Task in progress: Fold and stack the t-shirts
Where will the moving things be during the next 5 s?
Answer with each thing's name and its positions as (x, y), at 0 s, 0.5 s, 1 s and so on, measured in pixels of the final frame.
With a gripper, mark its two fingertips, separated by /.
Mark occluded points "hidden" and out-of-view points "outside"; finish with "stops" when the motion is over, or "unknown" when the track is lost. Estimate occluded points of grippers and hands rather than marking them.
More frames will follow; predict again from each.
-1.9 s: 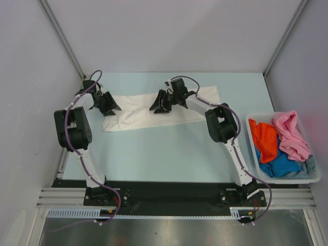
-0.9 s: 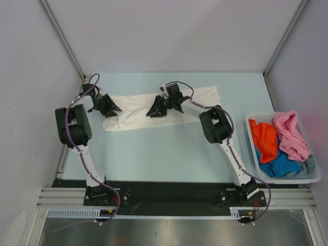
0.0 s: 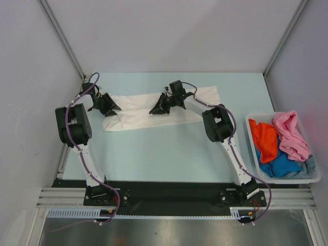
robot's left gripper: (116, 114)/(120, 110) (113, 113)/(118, 108) (122, 123)/(127, 118) (125, 121)/(127, 120) (125, 121)/(125, 121) (123, 121)/(123, 121) (122, 121)/(122, 121) (117, 119)/(119, 116) (122, 113)/(123, 112) (123, 116)/(124, 115) (121, 116)/(124, 114)
robot's right gripper: (150, 114)/(150, 114) (155, 112)/(159, 114) (152, 112)/(156, 115) (150, 112)/(153, 113) (153, 116)/(153, 116) (153, 110)/(153, 110) (154, 112)/(154, 112) (155, 112)/(159, 114) (149, 108)/(150, 108) (148, 111)/(148, 111) (157, 105)/(157, 105)

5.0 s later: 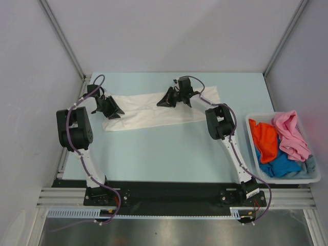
white t-shirt: (163, 109) (163, 109) (163, 109) (163, 109) (163, 109) (163, 109) (163, 109) (163, 109) (162, 110) (160, 117) (157, 125)
robot's left gripper: (120, 116)/(124, 113) (118, 115)/(124, 109) (107, 130)/(114, 121) (105, 133)/(110, 122) (107, 135)/(111, 125) (108, 130)/(111, 123) (107, 132)/(111, 124) (109, 130)/(109, 129) (105, 120)/(105, 120) (106, 107)/(106, 107) (99, 102)/(103, 99)
robot's right gripper: (157, 105)/(157, 105) (159, 102)/(163, 105) (195, 105)/(206, 111) (215, 114)/(224, 118) (217, 117)/(224, 121) (218, 115)/(225, 120) (219, 116)/(226, 121) (222, 118)/(222, 118) (217, 127)/(217, 127) (193, 152)/(193, 152) (175, 169)/(178, 170)

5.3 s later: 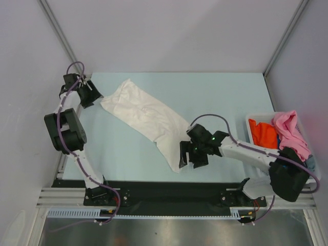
white t-shirt: (157, 125) (157, 125) (157, 125) (157, 125) (158, 125) (161, 128) (164, 130) stops
robot's left gripper: (94, 103)/(103, 97) (104, 111)/(113, 104) (107, 113)/(116, 106) (105, 115)/(113, 107) (108, 109)/(112, 105) (117, 95)/(118, 94) (119, 91)/(124, 86) (118, 101)/(126, 95) (128, 116)/(138, 111) (128, 129)/(138, 124) (129, 132)/(138, 128)
robot's right gripper: (180, 166)/(193, 166) (199, 129)/(208, 130) (197, 129)/(203, 130) (196, 132)/(198, 132) (197, 134)/(197, 134) (200, 142)/(200, 142) (195, 155)/(195, 155) (202, 149)/(204, 150) (189, 125)/(198, 128) (173, 105)/(178, 107) (165, 98)/(168, 100)

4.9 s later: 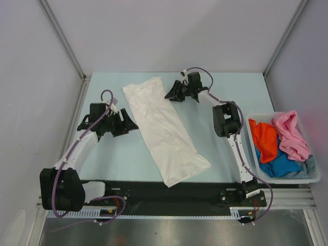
white t-shirt: (164, 131) (166, 131) (175, 132) (179, 131) stops
robot's left gripper: (129, 131)/(138, 127) (130, 131)/(139, 127) (134, 133)/(143, 129) (142, 145)/(152, 142) (150, 168)/(160, 167) (152, 174)/(161, 173) (153, 177)/(161, 176) (153, 181)/(163, 180) (156, 180)/(164, 180) (161, 180)/(163, 180) (161, 180)/(161, 180)
robot's right gripper: (165, 98)/(168, 100) (168, 99)/(168, 99) (189, 100)/(189, 100) (193, 95)/(198, 99) (205, 122)/(214, 126) (185, 172)/(192, 174) (181, 173)/(184, 174) (181, 176)/(184, 177) (181, 176)/(182, 176) (184, 177)/(184, 178) (184, 178)/(184, 179)

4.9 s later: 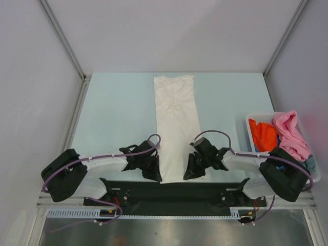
robot's left gripper: (161, 180)/(161, 180) (160, 180)/(160, 180) (160, 180)/(160, 180) (154, 180)/(160, 180) (178, 172)/(183, 172) (182, 178)/(188, 179) (185, 178)/(190, 178) (186, 179)/(190, 179) (188, 178)/(188, 178) (186, 177)/(186, 177) (183, 178)/(183, 178)
robot's right gripper: (184, 178)/(184, 178) (183, 177)/(187, 178) (204, 170)/(209, 172) (207, 176)/(213, 178) (206, 175)/(213, 178) (206, 177)/(212, 179) (205, 177)/(211, 179) (205, 177)/(211, 179) (204, 176)/(210, 179) (203, 176)/(208, 179) (202, 176)/(207, 179)

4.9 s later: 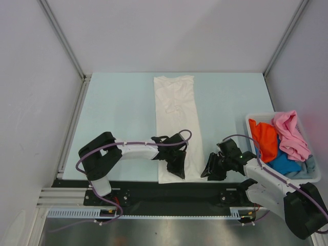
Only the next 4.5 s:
white t-shirt: (178, 131) (178, 131) (178, 131) (178, 131) (178, 131) (178, 131) (178, 131) (178, 131) (178, 130) (177, 120)
robot's left gripper: (184, 177)/(184, 177) (181, 178)/(185, 178) (190, 167)/(192, 167) (186, 177)/(186, 177) (186, 176)/(187, 176) (183, 171)/(187, 172) (152, 174)/(160, 174) (154, 178)/(160, 177) (158, 182)/(158, 182) (162, 151)/(162, 151)
robot's right gripper: (202, 176)/(207, 179) (203, 176)/(208, 179) (205, 176)/(211, 179) (205, 176)/(210, 178) (203, 177)/(206, 178) (205, 177)/(205, 177) (205, 177)/(205, 177) (205, 178)/(205, 178) (205, 177)/(205, 177) (198, 150)/(198, 150)

